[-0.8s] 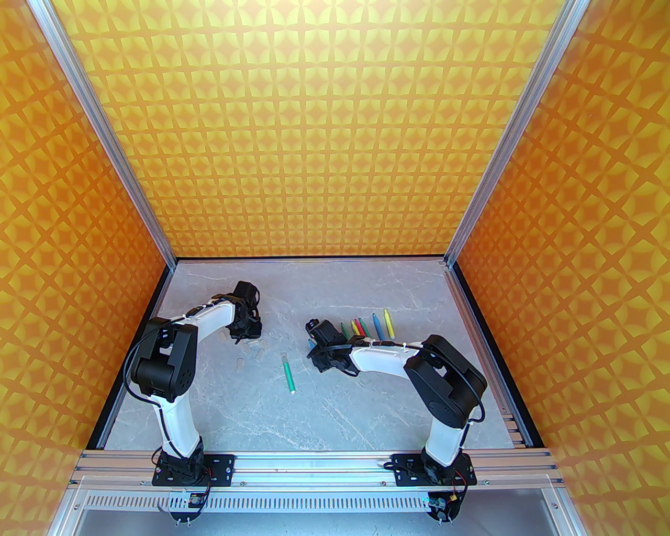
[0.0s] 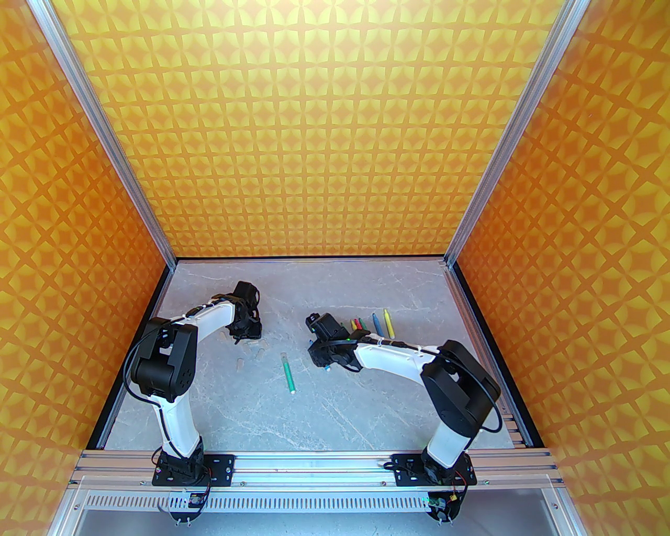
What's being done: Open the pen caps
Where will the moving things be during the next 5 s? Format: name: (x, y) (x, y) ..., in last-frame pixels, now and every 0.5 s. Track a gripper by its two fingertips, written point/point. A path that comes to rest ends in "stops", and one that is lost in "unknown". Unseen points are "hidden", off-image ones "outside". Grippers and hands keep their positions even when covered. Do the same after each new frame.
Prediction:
green pen: (289, 375) (289, 375) (289, 375) (289, 375) (289, 375) (292, 367) (295, 359) (296, 354) stops
clear pen cap: (284, 358) (284, 358) hidden hidden hidden hidden hidden (286, 335) (286, 335) hidden hidden
left gripper: (259, 334)/(251, 333) (263, 328)/(261, 316) (258, 341)/(255, 330) (251, 340)/(247, 329) (246, 338)/(242, 328) (261, 338)/(257, 327) (276, 338)/(272, 327) (287, 337)/(283, 325) stops
right gripper: (311, 354)/(320, 347) (292, 359)/(303, 352) (278, 372)/(291, 364) (280, 380)/(293, 374) (286, 379)/(291, 377) (289, 371)/(295, 368) (293, 364)/(298, 360) (295, 359)/(300, 355) stops

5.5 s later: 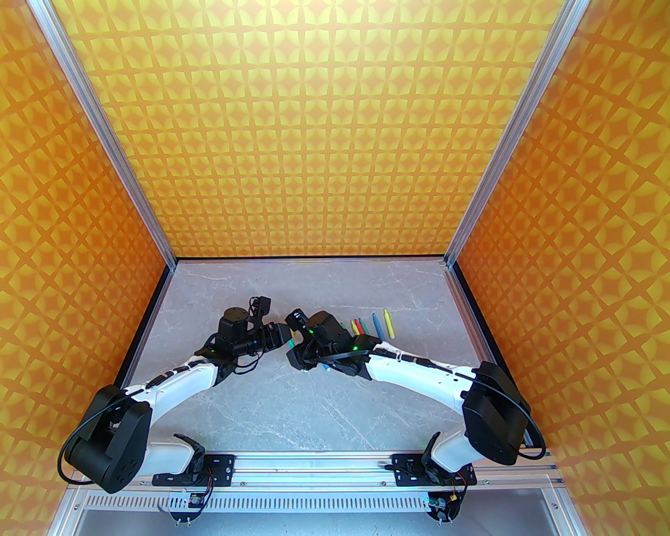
green pen: (294, 349) (295, 347) (297, 349) (306, 356) (309, 358) (306, 357) hidden hidden hidden (308, 358) (308, 358)
left gripper: (291, 335)/(287, 325) (288, 330)/(286, 326) (289, 330)/(287, 326) (270, 319)/(268, 315) (248, 327)/(246, 324) (235, 343)/(232, 339) (236, 345)/(232, 341) (238, 345)/(231, 339) (238, 344)/(231, 335) (234, 341)/(224, 333) (226, 335)/(204, 333)
right gripper: (292, 354)/(297, 351) (293, 353)/(299, 349) (295, 354)/(301, 350) (304, 361)/(310, 356) (305, 361)/(312, 357) (301, 359)/(308, 354) (301, 358)/(308, 354) (299, 357)/(310, 351) (299, 349)/(311, 342) (319, 340)/(338, 334) (368, 328)/(402, 327)

